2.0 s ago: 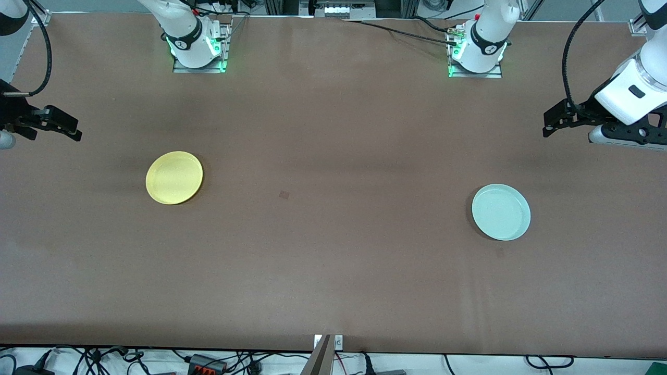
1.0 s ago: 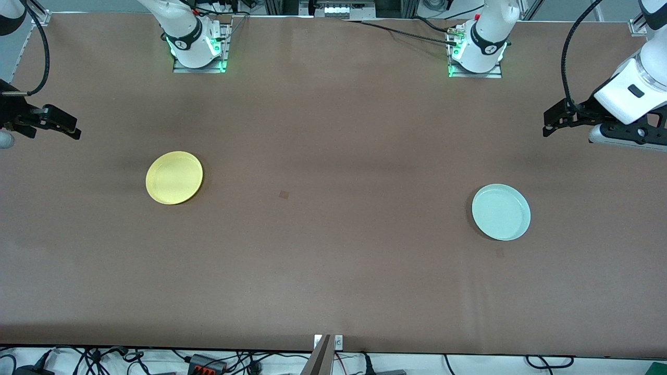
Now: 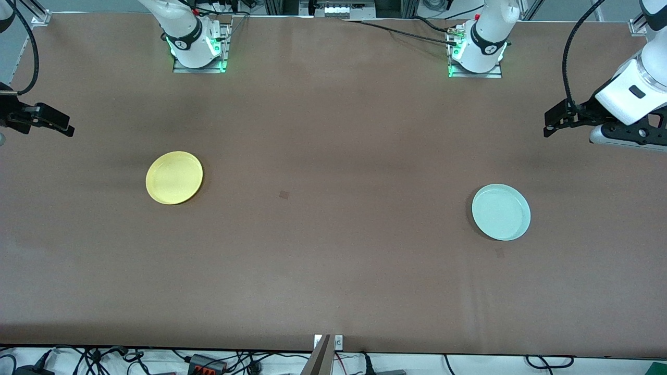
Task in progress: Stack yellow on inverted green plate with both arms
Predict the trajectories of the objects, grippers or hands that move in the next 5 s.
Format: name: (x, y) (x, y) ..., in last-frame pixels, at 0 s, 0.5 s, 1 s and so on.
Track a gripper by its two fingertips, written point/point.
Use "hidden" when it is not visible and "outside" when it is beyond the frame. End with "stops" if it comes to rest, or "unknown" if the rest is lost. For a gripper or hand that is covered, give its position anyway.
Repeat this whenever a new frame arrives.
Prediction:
robot's left gripper: (546, 134)/(588, 139) (545, 137)/(586, 143) (558, 170)/(597, 173) (556, 201)/(591, 201) (546, 214)/(576, 215) (524, 211)/(549, 214) (522, 214)/(540, 217) (523, 215)/(531, 217) (525, 217)/(526, 218) (538, 228)/(539, 228) (531, 216)/(532, 216)

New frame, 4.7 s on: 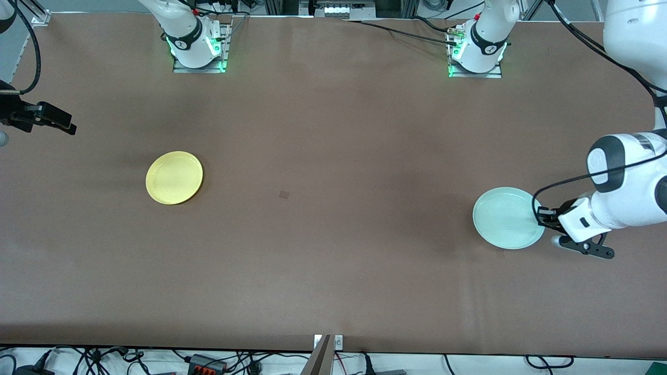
pale green plate: (509, 218) (482, 208) (455, 198) (433, 194) (418, 197) (406, 197) (397, 198) (382, 201) (363, 204) (366, 206) (370, 207)
robot's left gripper: (540, 223)/(541, 223) (519, 208)/(520, 208) (477, 184)/(478, 184) (444, 177)/(445, 176) (423, 177)/(424, 177) (413, 179)/(414, 179) (404, 182)/(407, 179) (365, 191)/(386, 178) (347, 200)/(373, 190) (349, 208)/(375, 197) (355, 196)/(382, 182)
robot's right gripper: (32, 129)/(73, 131) (32, 129)/(73, 131) (33, 129)/(73, 131) (40, 132)/(79, 134) (92, 153)/(123, 155) (123, 170)/(150, 172) (135, 172)/(155, 174) (143, 171)/(154, 172) (148, 174)/(149, 174) (137, 177)/(137, 177) (154, 180)/(155, 180)

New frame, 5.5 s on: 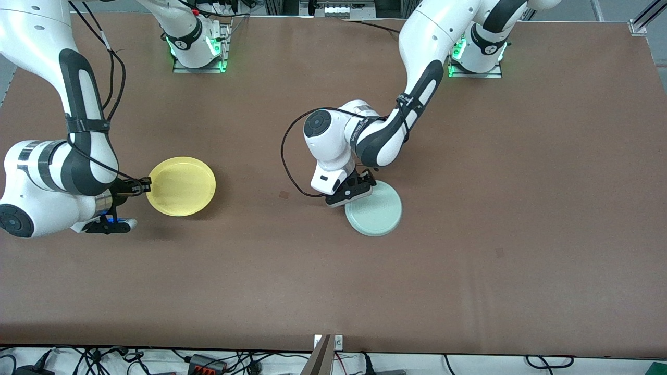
yellow plate: (180, 186) (187, 187) (228, 190) (289, 194) (349, 197) (365, 202) (372, 206) stops
robot's left gripper: (341, 202)/(367, 193) (340, 208)/(367, 198) (395, 208)/(427, 198) (461, 200)/(501, 195) (530, 188)/(573, 187) (553, 152)/(595, 157) (537, 141)/(579, 148) stops
robot's right gripper: (147, 180)/(148, 180) (148, 180)/(149, 180) (191, 182)/(191, 182) (269, 187)/(270, 187) (322, 182)/(323, 182) (341, 187)/(342, 187) (350, 187)/(351, 187) (352, 186)/(352, 186) (352, 185)/(352, 186) (351, 185)/(354, 187) (336, 187)/(355, 197)

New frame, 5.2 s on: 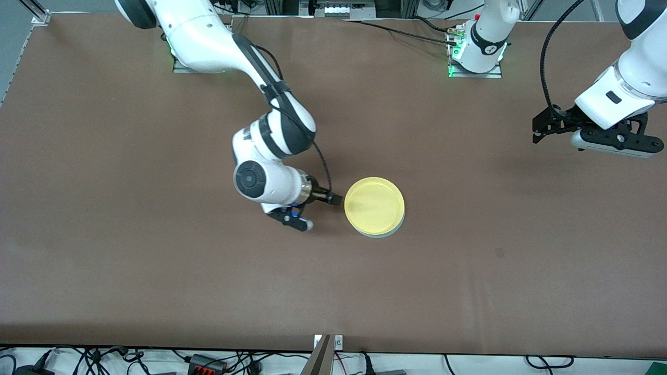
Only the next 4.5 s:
robot's right gripper: (309, 189)/(335, 199) (218, 195)/(250, 203) (139, 199)/(172, 209) (75, 194)/(111, 206) (17, 171)/(56, 180) (23, 162)/(64, 166) (31, 145)/(71, 149) (35, 139)/(75, 142) stops

